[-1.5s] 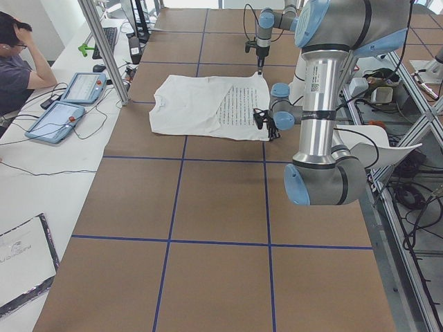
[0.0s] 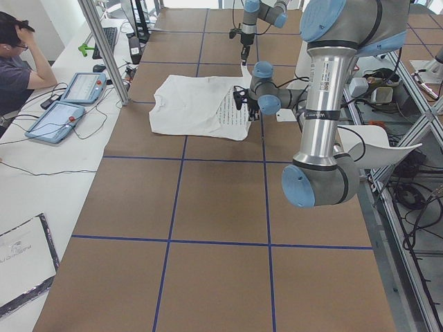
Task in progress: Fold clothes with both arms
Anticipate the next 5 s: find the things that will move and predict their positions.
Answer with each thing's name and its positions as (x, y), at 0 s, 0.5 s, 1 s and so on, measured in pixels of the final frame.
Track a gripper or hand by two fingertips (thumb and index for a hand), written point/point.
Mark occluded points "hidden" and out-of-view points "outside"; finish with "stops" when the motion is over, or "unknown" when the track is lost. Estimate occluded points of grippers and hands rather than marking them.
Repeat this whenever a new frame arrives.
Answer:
white printed T-shirt: (202, 107) (197, 106) (193, 105) (189, 104) (188, 104) (186, 103) stops
human hand: (18, 37)/(15, 26) (19, 37)/(16, 26) (19, 37)/(17, 26) (20, 37)/(17, 26) (21, 37)/(18, 26) (21, 37)/(18, 26) (21, 37)/(18, 25) (18, 36)/(15, 24) (15, 35)/(12, 22) (15, 37)/(11, 28) (17, 41)/(11, 37)
robot's left gripper: (251, 121)/(251, 120) (231, 109)/(231, 109) (211, 109)/(211, 109) (193, 110)/(193, 110) (180, 110)/(180, 110) (177, 109)/(177, 109) (172, 116)/(172, 116) (169, 120)/(169, 119) (168, 119)/(168, 119) (164, 120)/(164, 120) (160, 124)/(159, 123)
robot's right gripper: (245, 66)/(245, 66) (228, 58)/(228, 58) (214, 56)/(214, 55) (201, 55)/(201, 55) (189, 54)/(190, 54) (185, 55)/(185, 55) (183, 58)/(184, 58) (183, 59)/(184, 59) (181, 61)/(181, 61) (179, 65)/(179, 65) (178, 66)/(178, 66)

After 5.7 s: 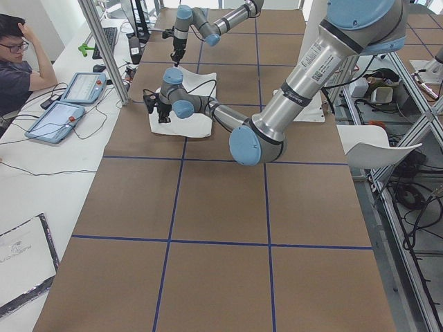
white printed T-shirt: (183, 104) (183, 105) (183, 106) (183, 107) (183, 107) (183, 107) (186, 105) (198, 96) (210, 87) (225, 84) (239, 82)
human hand: (22, 35)/(18, 24) (20, 35)/(16, 26) (19, 35)/(15, 28) (17, 36)/(13, 30) (16, 37)/(11, 32) (15, 39)/(9, 35) (14, 41)/(7, 37) stops
robot's left gripper: (161, 122)/(161, 122) (160, 123)/(159, 120) (162, 127)/(156, 113) (162, 125)/(157, 111) (162, 125)/(157, 110) (162, 125)/(157, 111) (162, 125)/(156, 111) (162, 124)/(157, 110) (164, 125)/(159, 111) (166, 124)/(160, 108) (173, 121)/(168, 106)
robot's right gripper: (177, 66)/(177, 66) (176, 67)/(178, 65) (177, 69)/(183, 63) (199, 69)/(204, 64) (212, 77)/(216, 70) (213, 79)/(217, 73) (215, 77)/(215, 77) (222, 68)/(222, 68) (250, 57)/(250, 57) (281, 61)/(281, 60) (289, 64)/(288, 62)

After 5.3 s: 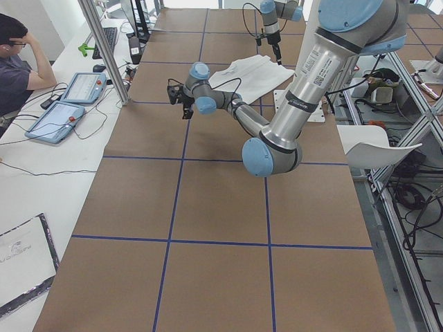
white printed T-shirt: (246, 81) (246, 81) (246, 81) (246, 81) (246, 81) (246, 81) (234, 88) (223, 94) (213, 100) (206, 100) (202, 101)
robot's left gripper: (185, 118)/(181, 103) (221, 110)/(216, 96) (241, 108)/(236, 97) (245, 110)/(239, 100) (242, 111)/(237, 102) (238, 108)/(236, 105) (232, 104)/(231, 103) (208, 111)/(208, 111) (177, 118)/(177, 117) (163, 108)/(162, 107) (156, 107)/(156, 106)
robot's right gripper: (279, 65)/(278, 61) (253, 54)/(253, 51) (244, 49)/(245, 47) (243, 49)/(244, 46) (243, 49)/(244, 47) (242, 49)/(244, 47) (241, 49)/(243, 47) (240, 50)/(241, 47) (237, 52)/(238, 49) stops

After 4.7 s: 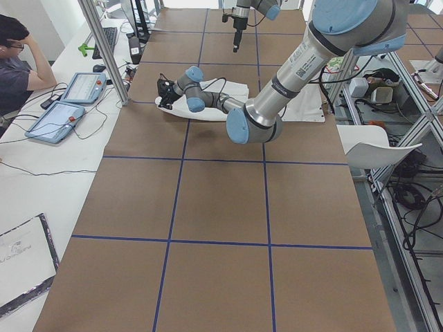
human hand: (17, 43)/(9, 40) (18, 44)/(10, 41) (18, 44)/(11, 41) (19, 44)/(12, 40) (19, 44)/(12, 40) (19, 44)/(12, 40) (20, 43)/(13, 40) (20, 42)/(14, 38) (20, 41)/(13, 33) (19, 39)/(13, 28) (19, 39)/(13, 28)
robot's left gripper: (161, 106)/(161, 106) (154, 111)/(153, 103) (155, 115)/(154, 100) (169, 125)/(169, 109) (186, 127)/(187, 110) stops
robot's right gripper: (235, 53)/(237, 49) (233, 53)/(235, 50) (229, 59)/(231, 55) (231, 72)/(231, 65) (236, 86)/(233, 76) (240, 96)/(235, 86) (243, 97)/(238, 86) (242, 96)/(238, 86) (243, 96)/(238, 85) (243, 96)/(239, 86) (241, 93)/(237, 82)

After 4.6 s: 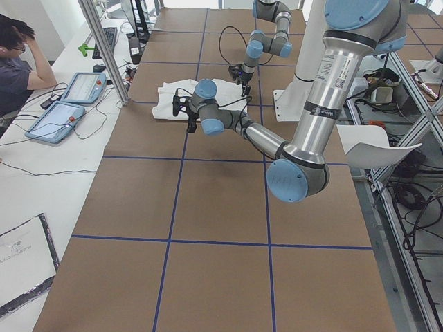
robot's right gripper: (243, 96)/(238, 85) (240, 92)/(236, 82) (240, 86)/(236, 75) (241, 86)/(237, 75) (241, 88)/(237, 77) (241, 89)/(237, 78) (240, 91)/(236, 81) (241, 92)/(237, 82) stops

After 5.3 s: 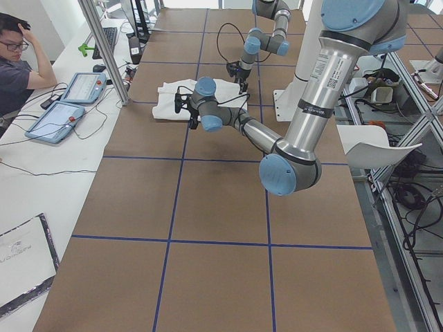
human hand: (22, 37)/(19, 25) (20, 37)/(18, 28) (19, 38)/(17, 32) (19, 39)/(15, 32) (19, 39)/(14, 33) (19, 40)/(12, 33) (20, 40)/(15, 33) (21, 40)/(17, 32) (22, 39)/(17, 30) stops
robot's right gripper: (240, 94)/(236, 84) (240, 94)/(236, 83) (238, 92)/(234, 82) (237, 84)/(233, 74) (238, 78)/(234, 68) (231, 80)/(227, 70) (223, 90)/(220, 79) (223, 92)/(219, 81) (224, 92)/(220, 82) (225, 91)/(222, 81) (225, 80)/(222, 70)

